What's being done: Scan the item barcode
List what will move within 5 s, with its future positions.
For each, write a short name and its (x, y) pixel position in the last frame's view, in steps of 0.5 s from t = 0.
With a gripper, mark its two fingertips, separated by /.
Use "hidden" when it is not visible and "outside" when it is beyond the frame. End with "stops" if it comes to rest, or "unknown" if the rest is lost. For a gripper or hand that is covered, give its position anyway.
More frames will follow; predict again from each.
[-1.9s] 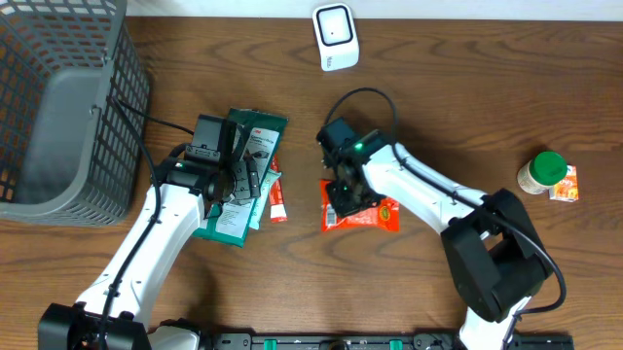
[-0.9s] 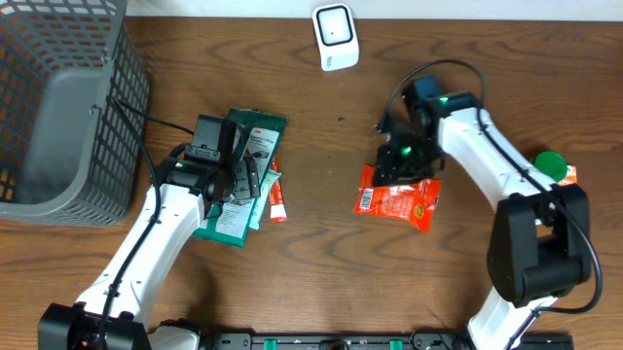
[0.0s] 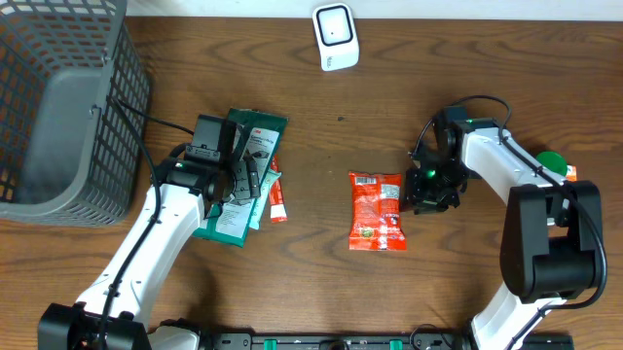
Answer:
red snack packet: (377, 211) (377, 211) (377, 211) (372, 210) (389, 182) (424, 119) (411, 129) (401, 141) (399, 142) (396, 129) (397, 94)
robot's right gripper: (401, 209)/(413, 211) (388, 186)/(422, 192) (374, 206)/(394, 209) (376, 205)/(378, 205) (393, 178)/(395, 178) (431, 101)/(434, 100) (389, 90)/(394, 88) (422, 103)/(447, 104) (399, 132)/(421, 133) (410, 142)/(410, 142) (403, 97)/(403, 97)

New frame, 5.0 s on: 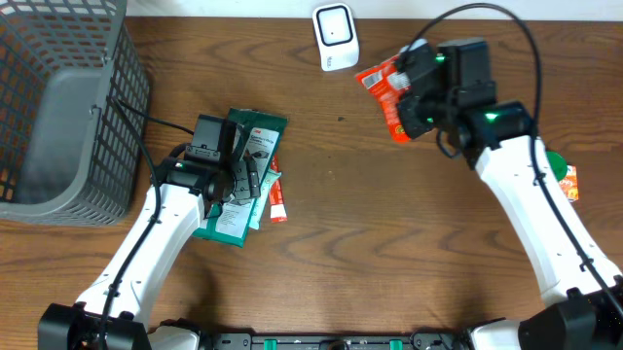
red snack packet: (397, 94) (381, 31) (356, 17) (349, 18) (341, 20) (337, 23) (377, 32) (423, 87) (473, 175) (472, 176) (460, 178)
robot's right gripper: (403, 97)/(403, 97) (383, 30)/(383, 30) (353, 5)/(353, 5) (346, 35)/(346, 35) (336, 22)/(336, 22) (334, 33)/(334, 33) (351, 2)/(351, 2) (443, 102)/(443, 102) (469, 159)/(469, 159) (446, 161)/(494, 159) (433, 143)/(467, 142)

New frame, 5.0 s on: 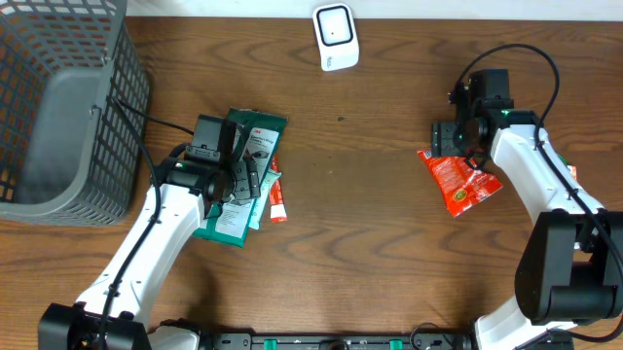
red snack packet: (460, 178) (469, 177) (477, 177) (504, 178) (514, 180) stops
jar with green lid: (542, 172) (542, 172) (542, 172) (547, 173) (553, 173) hidden (568, 171) stops
small orange box: (564, 184) (564, 184) (564, 184) (566, 184) (570, 185) hidden (587, 190) stops
robot's left gripper: (210, 186)/(250, 181) (210, 186)/(250, 181) (210, 186)/(250, 181) (210, 186)/(250, 181) (210, 186)/(250, 181) (210, 186)/(250, 181) (210, 186)/(250, 181) (210, 186)/(250, 181) (209, 187)/(249, 182) (175, 181)/(189, 177) (183, 178)/(196, 174)
robot's right gripper: (433, 143)/(467, 142) (419, 140)/(419, 140) (450, 171)/(450, 171) (488, 168)/(491, 169) (496, 165)/(501, 166) (518, 178)/(518, 178) (518, 183)/(518, 183) (439, 149)/(459, 153) (362, 151)/(384, 148) (282, 178)/(300, 171) (240, 193)/(258, 189)

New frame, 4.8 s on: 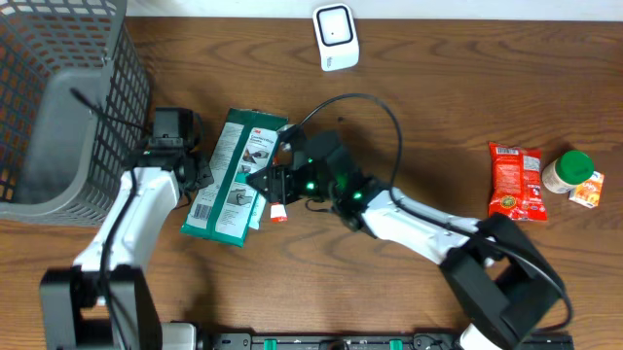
green 3M package: (236, 177) (236, 177) (236, 177) (236, 177) (235, 177) (236, 175) (237, 174) (318, 177) (355, 185) (343, 200) (343, 200)
robot's left gripper: (178, 179)/(192, 175) (188, 183)/(201, 180) (189, 184)/(202, 180) (189, 184)/(202, 180) (189, 183)/(202, 179) (190, 183)/(203, 179) (191, 182)/(205, 178) (182, 171)/(205, 165) (183, 172)/(210, 164) (227, 170)/(233, 169) (302, 197)/(307, 198)
robot's right gripper: (247, 182)/(263, 177) (241, 191)/(261, 187) (243, 190)/(261, 190) (239, 193)/(256, 195) (246, 196)/(250, 196) (246, 195)/(252, 195) (241, 192)/(241, 192) (307, 181)/(307, 181) (362, 211)/(364, 211) (368, 218)/(394, 215) (372, 214)/(396, 213)

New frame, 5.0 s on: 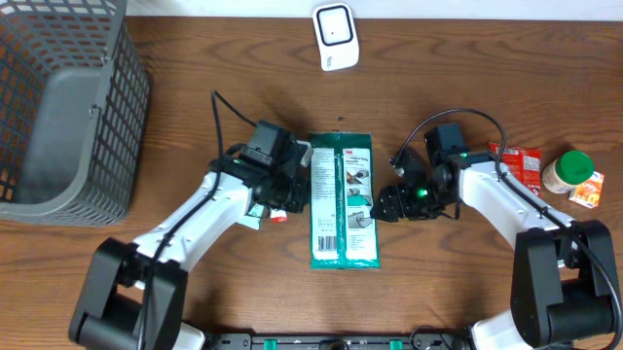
green 3M package: (343, 200) (343, 200) (341, 200) (335, 198) (328, 195) (327, 194) (355, 196) (375, 184) (397, 133) (378, 72) (307, 21)
robot's left gripper: (302, 197)/(307, 198) (306, 213)/(311, 215) (306, 213)/(311, 214) (306, 213)/(312, 214) (307, 213)/(312, 214) (307, 212)/(312, 213) (264, 170)/(279, 171) (201, 172)/(239, 164) stops
robot's right gripper: (372, 214)/(396, 213) (362, 222)/(379, 225) (356, 226)/(367, 230) (349, 222)/(359, 224) (330, 224)/(339, 224) (328, 221)/(328, 221) (343, 222)/(343, 222) (373, 210)/(373, 210) (396, 173)/(396, 173) (392, 87)/(392, 87) (339, 49)/(339, 49)

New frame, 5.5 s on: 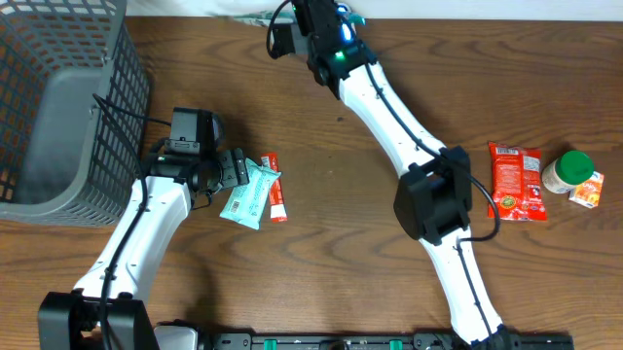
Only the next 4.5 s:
red snack packet: (517, 182) (517, 182) (517, 182) (517, 182) hidden hidden hidden (522, 181) (536, 179) (549, 177)
green 3M package: (297, 19) (297, 28) (297, 37) (309, 16) (397, 74) (426, 108) (435, 131) (451, 147) (480, 152) (508, 157)
jar with green lid: (568, 171) (568, 171) (568, 171) (568, 171) (568, 171) (568, 171) (568, 171) (574, 173) (589, 176) (604, 180)
small orange box: (587, 190) (587, 190) (587, 190) (587, 190) (587, 190) hidden hidden hidden hidden (620, 204)
robot's right gripper: (321, 18)/(321, 18) (317, 32)/(317, 32) (318, 40)/(318, 40) (327, 24)/(327, 24) (415, 97)/(415, 97) (436, 151)/(436, 151) (440, 168)/(485, 169) (389, 132)/(404, 132) (411, 155)/(411, 155) (456, 162)/(475, 167)

